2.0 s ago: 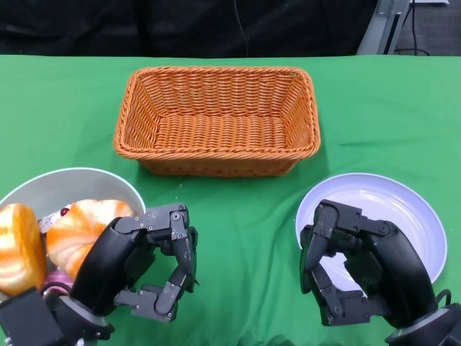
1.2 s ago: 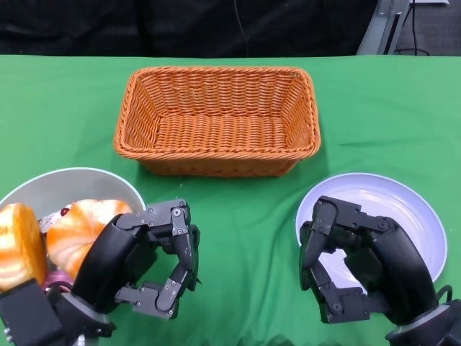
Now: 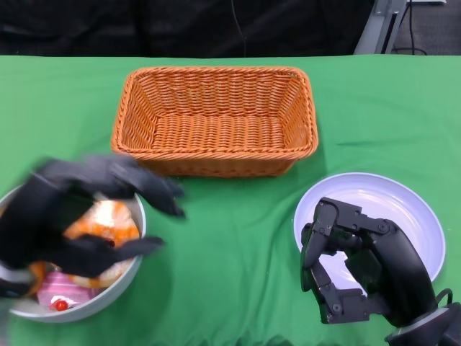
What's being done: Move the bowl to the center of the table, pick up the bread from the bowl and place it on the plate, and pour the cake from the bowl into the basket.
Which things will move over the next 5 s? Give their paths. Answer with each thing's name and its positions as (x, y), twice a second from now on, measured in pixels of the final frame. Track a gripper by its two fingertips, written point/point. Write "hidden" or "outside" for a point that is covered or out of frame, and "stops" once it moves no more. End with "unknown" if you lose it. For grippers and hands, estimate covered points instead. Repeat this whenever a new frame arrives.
gray bowl: (63, 245) (63, 245) (63, 245) (63, 245) (63, 245) (63, 245) (64, 245) (78, 248) (99, 255) (112, 260) (122, 265)
orange striped ring bread: (16, 249) (16, 249) (16, 249) (16, 249) (16, 249) (16, 250) (18, 250) (30, 251) (50, 254) (65, 255) (79, 257)
orange striped ring bread: (94, 243) (94, 243) (94, 243) (94, 243) (94, 243) (94, 243) (95, 243) (109, 248) (129, 257) (141, 266) (151, 274)
magenta cake slice: (67, 291) (67, 291) (67, 291) (67, 291) (67, 291) (67, 291) (69, 290) (80, 294) (97, 300) (107, 305) (115, 309)
chocolate cake slice: hidden (61, 223) (61, 223) (61, 223) (61, 223) (61, 223) (63, 223) (78, 225) (101, 229) (117, 234) (132, 238)
left robot hand: (163, 242)/(183, 193) (78, 187)/(98, 91) (38, 147)/(19, 87) (31, 155)/(6, 104) (33, 174)/(9, 125) (42, 188)/(25, 140) (47, 189)/(34, 144) (58, 182)/(43, 142) (77, 175)/(58, 140) (94, 173)/(72, 137) (111, 172)/(86, 135)

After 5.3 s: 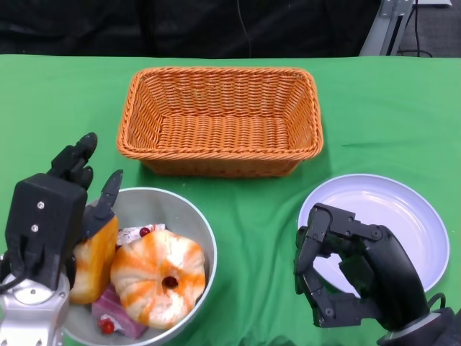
gray bowl: (129, 268) (128, 269) (128, 269) (128, 270) (128, 270) (128, 270) (128, 270) (128, 270) (135, 268) (155, 264) (177, 259)
orange striped ring bread: (88, 257) (87, 257) (86, 257) (86, 257) (86, 257) (86, 257) (90, 261) (94, 262) (100, 261) (119, 254) (141, 248)
orange striped ring bread: (158, 279) (157, 280) (156, 281) (156, 281) (156, 281) (156, 281) (157, 281) (159, 282) (165, 281) (183, 276) (204, 273)
magenta cake slice: (120, 312) (119, 313) (118, 313) (118, 314) (118, 314) (118, 314) (118, 314) (119, 314) (124, 312) (142, 306) (161, 300)
chocolate cake slice: (141, 241) (141, 241) (141, 241) (140, 241) (140, 241) (140, 241) (140, 241) (142, 242) (147, 241) (166, 237) (187, 234)
left robot hand: (122, 171)/(94, 134) (112, 172)/(83, 130) (102, 173)/(72, 127) (88, 183)/(57, 140) (72, 194)/(41, 158) (56, 205)/(24, 176) (78, 223)/(55, 196) (87, 227)/(68, 205) (91, 222)/(72, 204) (109, 211)/(89, 195) (128, 203)/(106, 186)
right robot hand: (303, 265)/(298, 285) (303, 266)/(298, 286) (302, 267)/(297, 287) (301, 268)/(296, 287) (300, 269)/(294, 287) (298, 270)/(292, 288) (298, 271)/(292, 288) (298, 271)/(292, 288) (298, 273)/(292, 289) (298, 275)/(292, 289) (298, 277)/(292, 289)

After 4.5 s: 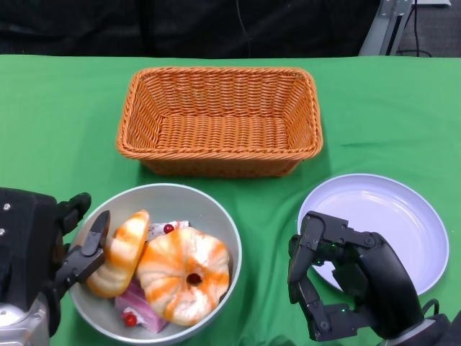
gray bowl: (155, 264) (177, 259) (197, 257) (204, 257) (210, 256) (215, 256) stops
orange striped ring bread: (119, 254) (141, 248) (161, 244) (169, 242) (176, 240) (180, 239) stops
orange striped ring bread: (183, 276) (204, 273) (222, 273) (229, 273) (236, 274) (241, 274) stops
magenta cake slice: (142, 306) (161, 300) (177, 297) (184, 295) (190, 294) (194, 293) stops
chocolate cake slice: (166, 237) (187, 234) (207, 232) (215, 232) (223, 231) (228, 231) stops
left robot hand: (109, 211)/(89, 195) (128, 203)/(106, 186) (147, 201)/(125, 184) (146, 189)/(125, 160) (145, 177)/(124, 136) (142, 175)/(132, 136) (132, 184)/(145, 168) (110, 175)/(124, 169) (109, 177)/(120, 171) (109, 176)/(119, 169) (106, 172)/(117, 166)
right robot hand: (298, 275)/(292, 289) (298, 277)/(292, 289) (299, 278)/(292, 289) (299, 278)/(293, 289) (299, 279)/(293, 290) (300, 278)/(294, 286) (301, 271)/(293, 270) (293, 277)/(269, 244) (270, 268)/(234, 214) (239, 253)/(200, 200) (212, 253)/(175, 207)

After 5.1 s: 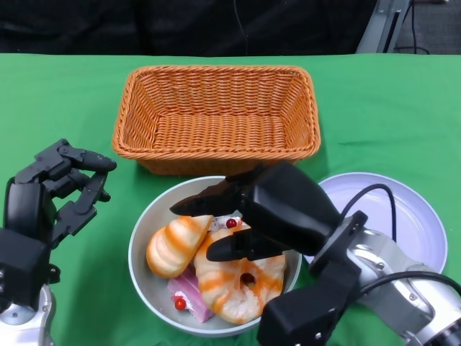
orange striped ring bread: (180, 239) (179, 238) (176, 236) (176, 234) (175, 235) (177, 230) (179, 225) (183, 225) (197, 224) (222, 206) (275, 217)
orange striped ring bread: (241, 274) (239, 271) (236, 267) (235, 265) (233, 269) (235, 270) (237, 272) (239, 274) (241, 276) stops
left robot hand: (106, 172)/(116, 165) (100, 167)/(111, 160) (93, 160)/(103, 153) (84, 155)/(94, 148) (80, 150)/(90, 142) (79, 151)/(89, 144) (78, 153)/(88, 145) stops
right robot hand: (207, 254)/(171, 209) (200, 256)/(164, 212) (190, 255)/(155, 210) (188, 251)/(156, 204) (187, 252)/(154, 210) (185, 247)/(158, 211) (184, 241)/(162, 213) (187, 239)/(167, 214) (203, 234)/(180, 209) (225, 213)/(207, 193) (268, 205)/(254, 191)

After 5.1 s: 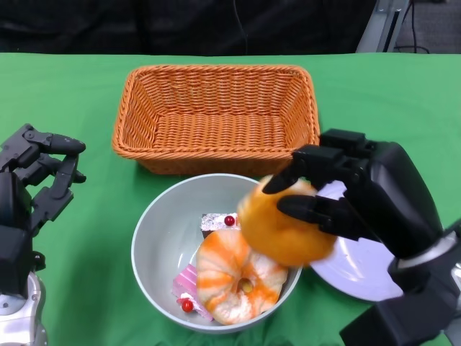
orange striped ring bread: (287, 221) (304, 194) (386, 200) (419, 202) stops
left robot hand: (76, 155)/(85, 147) (74, 155)/(84, 147) (74, 155)/(84, 147) (74, 155)/(84, 147) (76, 155)/(85, 147) (80, 155)/(90, 148) (84, 157)/(96, 149) (88, 158)/(101, 150) stops
right robot hand: (277, 204)/(264, 191) (319, 193)/(306, 193) (329, 196)/(312, 196) (334, 201)/(316, 201) (316, 229)/(293, 205) (290, 259)/(260, 213) (266, 280)/(229, 224) (249, 279)/(210, 216) (244, 283)/(204, 222) (242, 290)/(201, 232) (235, 287)/(196, 234)

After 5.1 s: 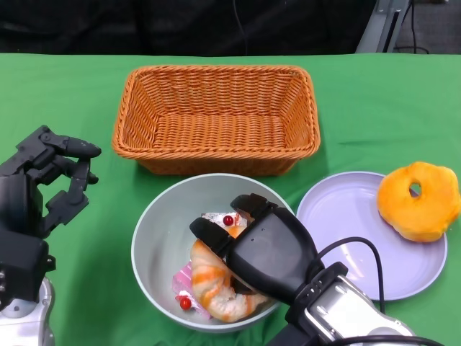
orange striped ring bread: (236, 274) (233, 273) (231, 271) (230, 258) (260, 236) (295, 212) (333, 200) (375, 219) (374, 229) (359, 238) (358, 239)
right robot hand: (232, 284)/(194, 234) (229, 281)/(192, 236) (228, 278)/(189, 235) (227, 264)/(192, 218) (258, 243)/(226, 191) (294, 220)/(266, 163) (331, 209)/(307, 148) (372, 227)/(354, 171) (370, 236)/(353, 185) (354, 244)/(337, 193) (354, 244)/(331, 192)

